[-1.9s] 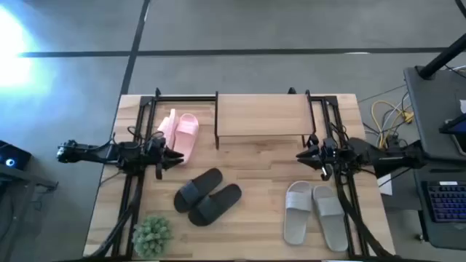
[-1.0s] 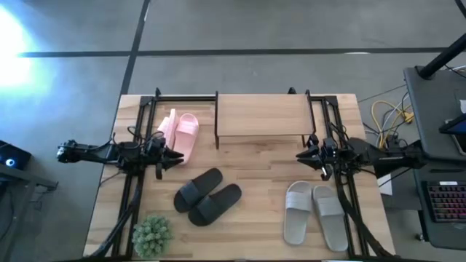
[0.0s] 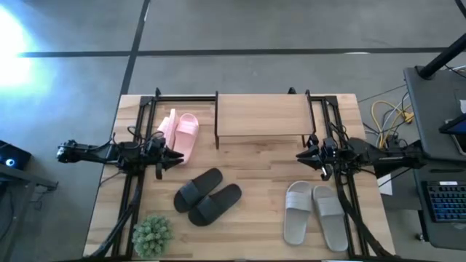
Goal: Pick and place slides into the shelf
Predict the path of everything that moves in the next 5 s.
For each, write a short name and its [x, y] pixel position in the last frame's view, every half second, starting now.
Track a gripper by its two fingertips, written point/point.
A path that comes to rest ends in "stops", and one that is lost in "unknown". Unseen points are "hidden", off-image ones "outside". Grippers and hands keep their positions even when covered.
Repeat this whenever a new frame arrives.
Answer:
robot's right gripper: [298, 159]/[297, 156] [298, 159]/[297, 156] [301, 156]/[300, 153] [327, 134]/[324, 132] [320, 145]/[316, 142] [290, 142]/[289, 140] [276, 145]/[276, 142] [291, 154]/[292, 150] [304, 175]/[306, 166] [308, 196]/[309, 186] [301, 212]/[303, 203]

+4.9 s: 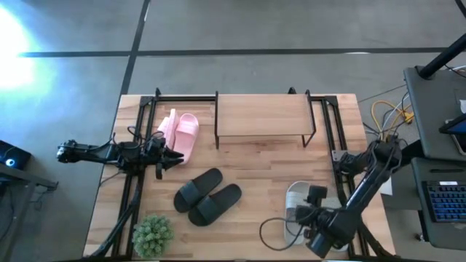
gray slide sandal: [297, 213] [297, 213] [297, 208] [296, 202] [287, 193] [269, 178] [253, 158] stops
robot's right gripper: [302, 211]/[304, 202] [299, 213]/[302, 204] [300, 200]/[303, 192] [299, 191]/[299, 191] [291, 180]/[291, 180] [269, 165]/[269, 165] [254, 148]/[254, 148] [255, 147]/[255, 146] [259, 153]/[259, 147] [269, 172]/[269, 164] [304, 201]/[303, 193]

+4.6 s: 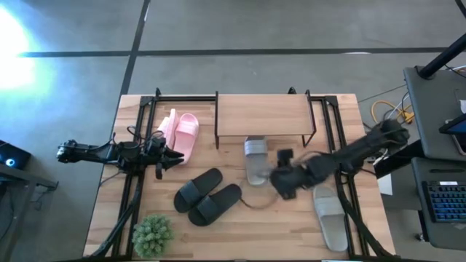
gray slide sandal: [331, 218] [331, 218] [331, 218] [330, 216] [330, 211] [329, 207] [327, 201] [323, 194] [307, 190] [286, 174] [276, 159]
robot's right gripper: [277, 180]/[276, 172] [309, 201]/[309, 193] [330, 215]/[329, 206] [330, 214]/[329, 205] [330, 215]/[329, 206] [327, 210]/[328, 202] [332, 196]/[335, 190] [325, 186]/[327, 180] [305, 180]/[305, 180] [281, 164]/[281, 164] [275, 148]/[275, 148]

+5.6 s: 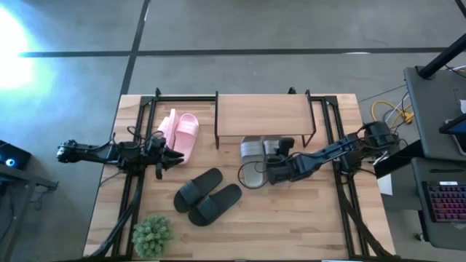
gray slide sandal: [252, 160] [252, 160] [252, 160] [252, 160] [252, 160] [252, 160] [252, 160] [253, 152] [253, 143] [254, 133] [254, 131]
gray slide sandal: [275, 159] [276, 160] [276, 160] [276, 160] [275, 155] [275, 147] [274, 138] stops
robot's right gripper: [273, 153]/[274, 150] [282, 169]/[283, 163] [288, 189]/[288, 189] [284, 196]/[284, 196] [278, 192]/[278, 192] [273, 164]/[273, 164] [272, 169]/[272, 169] [262, 189]/[262, 189] [251, 184]/[251, 184] [253, 153]/[253, 153] [253, 167]/[253, 167]

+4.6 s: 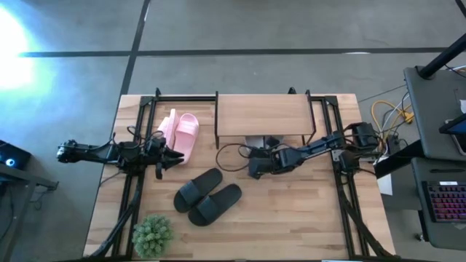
robot's right gripper: [254, 153]/[254, 153] [260, 163]/[260, 163] [272, 163]/[272, 163] [273, 156]/[273, 156] [270, 173]/[270, 173] [268, 165]/[268, 164] [255, 164]/[257, 160] [242, 170]/[244, 167] [222, 192]/[225, 189] [215, 208]/[218, 204] [210, 209]/[213, 205]

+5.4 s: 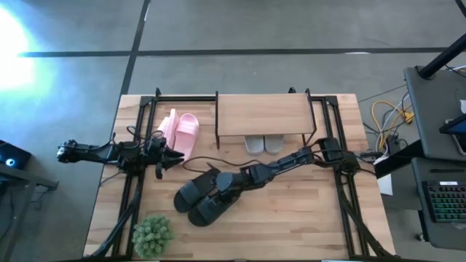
black slide sandal: [215, 205] [219, 198] [223, 191] [230, 168] [238, 140] [246, 112] stops
robot's left gripper: [184, 156]/[184, 160] [184, 157]/[185, 160] [184, 157]/[185, 160] [184, 157]/[185, 160] [184, 157]/[185, 160] [185, 156]/[185, 160] [185, 156]/[185, 160] [184, 152]/[185, 157] [180, 144]/[179, 148] [148, 116]/[145, 119] [177, 128]/[176, 131]
robot's right gripper: [210, 207]/[212, 205] [210, 205]/[210, 205] [216, 196]/[216, 196] [236, 139]/[236, 139] [251, 97]/[251, 97] [243, 97]/[245, 98] [237, 111]/[242, 112] [239, 109]/[244, 109] [245, 112]/[250, 111] [245, 117]/[250, 115] [248, 124]/[253, 121]

